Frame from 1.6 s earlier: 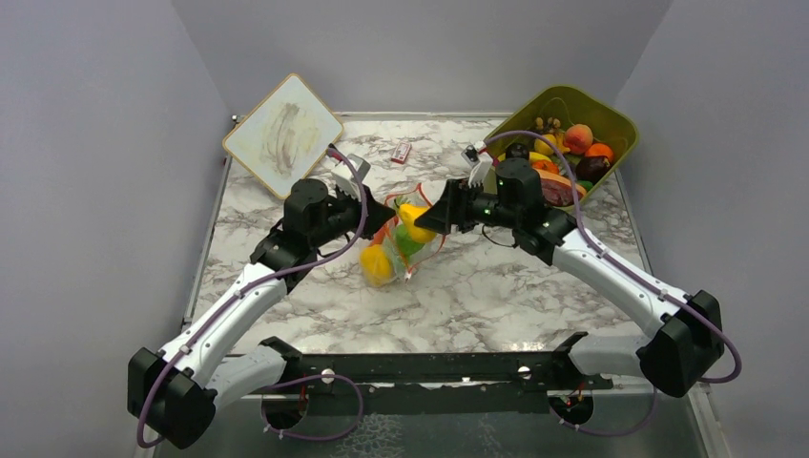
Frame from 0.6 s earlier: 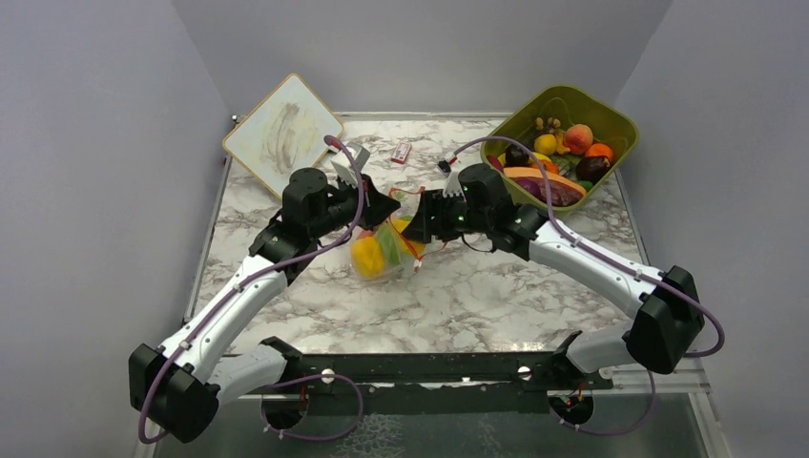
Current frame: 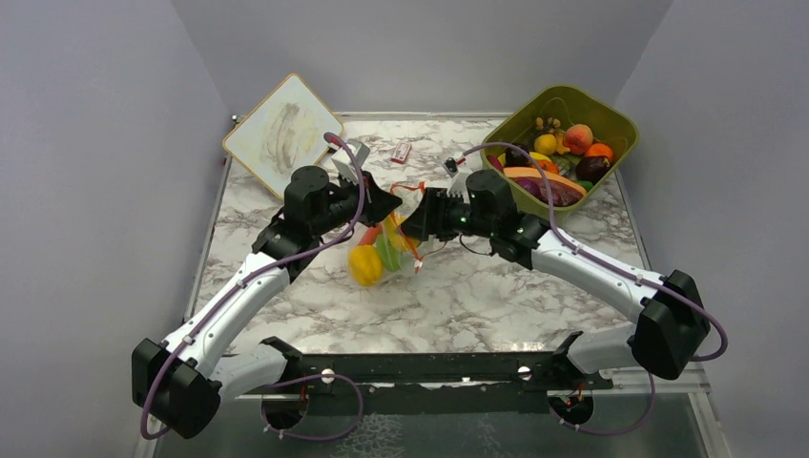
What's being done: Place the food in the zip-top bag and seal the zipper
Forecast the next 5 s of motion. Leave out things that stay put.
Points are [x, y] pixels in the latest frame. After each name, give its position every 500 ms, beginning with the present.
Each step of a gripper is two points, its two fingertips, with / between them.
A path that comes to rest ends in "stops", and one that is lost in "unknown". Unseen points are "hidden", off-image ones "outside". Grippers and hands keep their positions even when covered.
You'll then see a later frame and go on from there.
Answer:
clear zip-top bag with orange zipper: [387, 240] [397, 238] [404, 235] [402, 236] [406, 236] [407, 238] stops
yellow pear: [401, 232] [401, 234] [400, 237] [395, 245] [397, 251] [398, 254] stops
yellow bell pepper: [365, 264] [375, 257] [383, 251] [384, 253] [385, 256] stops
green leafy vegetable: [389, 251] [402, 242] [412, 235] [412, 230] [414, 233] [416, 238] stops
red-orange carrot with green top: [373, 233] [391, 222] [406, 213] [402, 214] [404, 218] [404, 221] stops
robot's left gripper: [401, 198]/[402, 198] [401, 201]/[401, 201] [401, 203]/[401, 203] [402, 204]/[402, 204] [396, 205]/[396, 205] [391, 211]/[391, 211] stops
robot's right gripper: [398, 230]/[415, 229] [398, 229]/[414, 228] [403, 233]/[409, 232] [396, 248]/[402, 246] [413, 237]/[426, 231] [431, 193]/[451, 182] [484, 148]/[509, 143] [550, 135]/[577, 138] [535, 133]/[562, 137] [538, 148]/[562, 151] [537, 138]/[560, 140]

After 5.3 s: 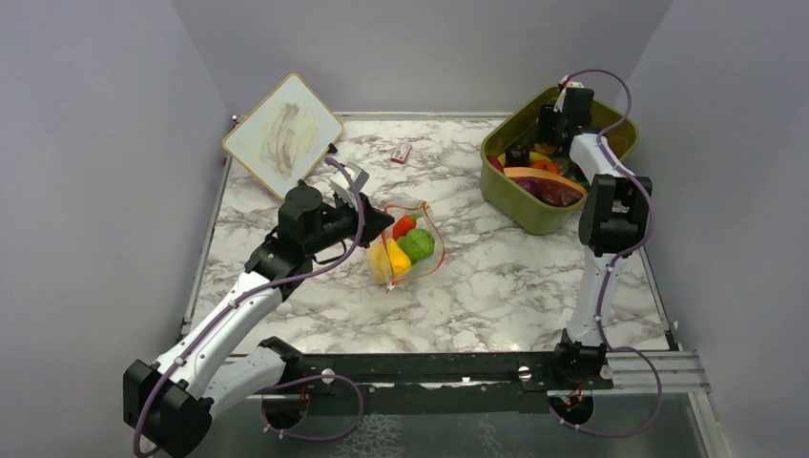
round yellow-orange citrus: [545, 146] [545, 146] [545, 146] hidden hidden [478, 199] [454, 219] [431, 227] [410, 230] [392, 233] [386, 235]
robot's right gripper: [538, 136]/[557, 138] [536, 137]/[557, 138] [537, 140]/[553, 142] [546, 142]/[564, 145] [533, 137]/[551, 139] [478, 186]/[493, 183] [451, 216]/[459, 208] [408, 239]/[417, 229] [385, 240]/[399, 228] [385, 230]/[399, 219] [377, 231]/[400, 214]

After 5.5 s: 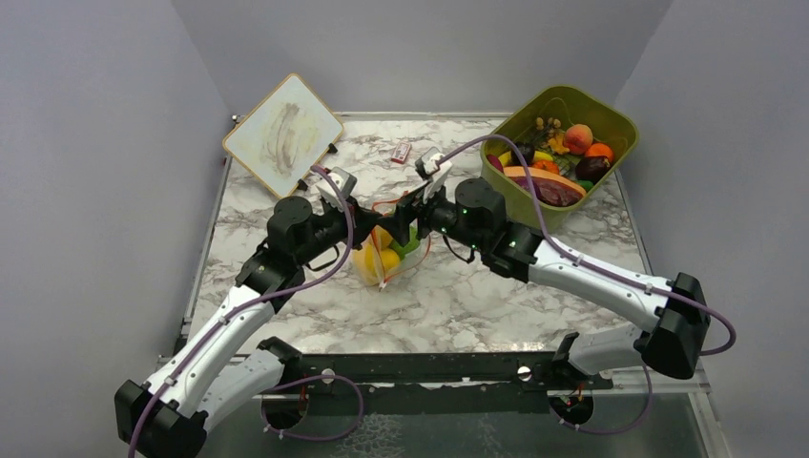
dark purple plum: [522, 153] hidden hidden [522, 153] [522, 153] [522, 153] [524, 153] [527, 149] [529, 143] [504, 157] [448, 200]
robot's right gripper: [378, 218]/[401, 198] [416, 174]/[444, 157] [490, 138]/[517, 132] [519, 134]/[551, 134] [524, 135]/[545, 148] [515, 144]/[540, 155] [515, 148]/[536, 155] [519, 147]/[537, 152] [527, 137]/[547, 141] [495, 156]/[516, 154] [436, 200]/[453, 189]

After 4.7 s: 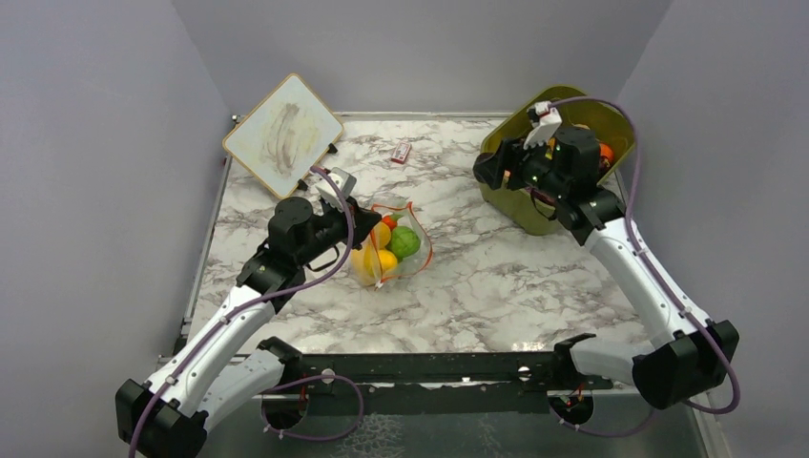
dark purple plum: [487, 167] [422, 223] [404, 234] [396, 228] [394, 222] [396, 230] [405, 251] [406, 257] stops
robot's right gripper: [476, 166]/[497, 162] [415, 225]/[430, 210] [394, 243]/[407, 224] [386, 234]/[401, 214] [386, 232]/[401, 212] [377, 231]/[397, 204] [388, 229]/[413, 196] [397, 203]/[427, 171] [456, 152]/[483, 138] [526, 130]/[551, 124] [559, 125]/[587, 121]

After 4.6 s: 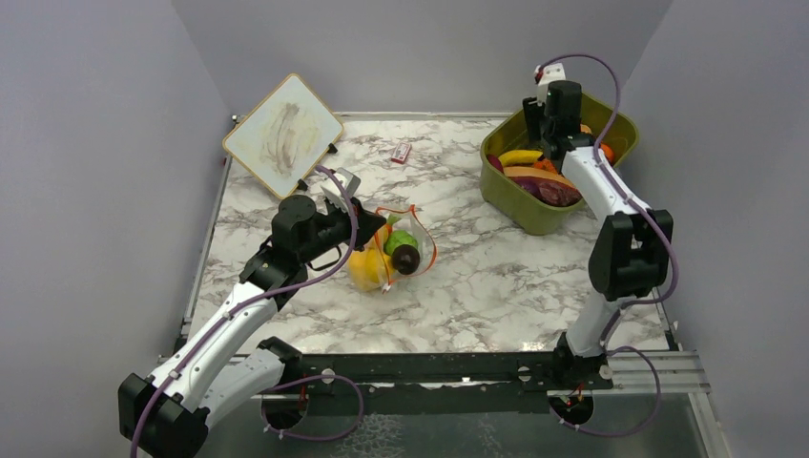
orange-pink peach: [578, 138] hidden hidden hidden hidden hidden hidden [508, 152] [471, 192] [442, 221] [420, 236]
robot's right gripper: [539, 125]/[565, 119] [560, 129]/[589, 125] [564, 130]/[596, 127] [563, 136]/[595, 133] [565, 140]/[589, 137] [567, 139]/[593, 139] [551, 130]/[579, 130] [484, 146]/[511, 139] [455, 202]/[475, 190] [432, 233]/[444, 216] [413, 245]/[425, 225]

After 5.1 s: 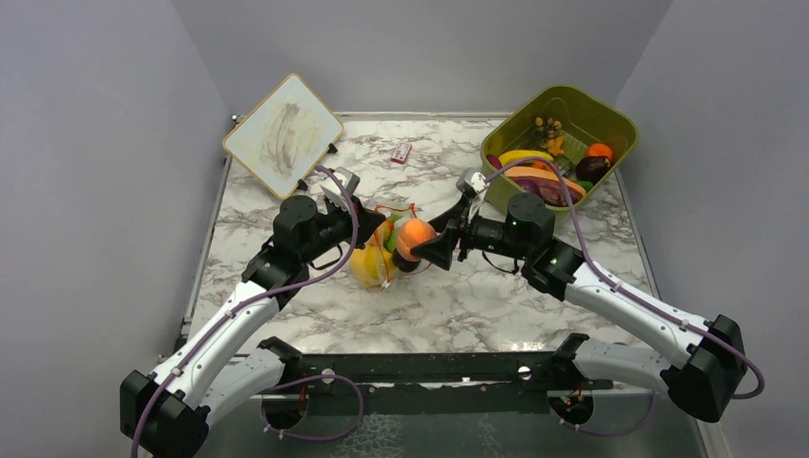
clear zip-top bag with orange zipper: [392, 247] [392, 247] [387, 245] [387, 248] [387, 249] [389, 251] [391, 251] [392, 252] [394, 252] [400, 250] [408, 248]
green leafy vegetable: [402, 243] [399, 242] hidden hidden hidden hidden hidden hidden hidden hidden [403, 269]
orange-pink peach: [416, 239] [407, 239] [392, 235] [393, 226] [393, 237] [397, 242] [398, 243] [401, 244] [405, 245] [412, 241] [421, 234]
robot's left gripper: [384, 215]/[384, 215] [383, 215]/[383, 215] [383, 216]/[383, 216] [384, 217]/[385, 217] [385, 217]/[385, 217] [389, 219]/[389, 219] [391, 219]/[391, 219] [397, 221]/[397, 221] [400, 223]/[401, 223] [389, 200]/[409, 219] [383, 228]/[393, 252]
robot's right gripper: [412, 248]/[424, 227] [403, 250]/[414, 227] [386, 246]/[400, 222] [385, 237]/[401, 215] [393, 248]/[412, 219] [412, 270]/[415, 249] [406, 293]/[405, 271] [398, 284]/[398, 276] [402, 291]/[402, 279] [405, 276]/[406, 274] [407, 257]/[408, 255]

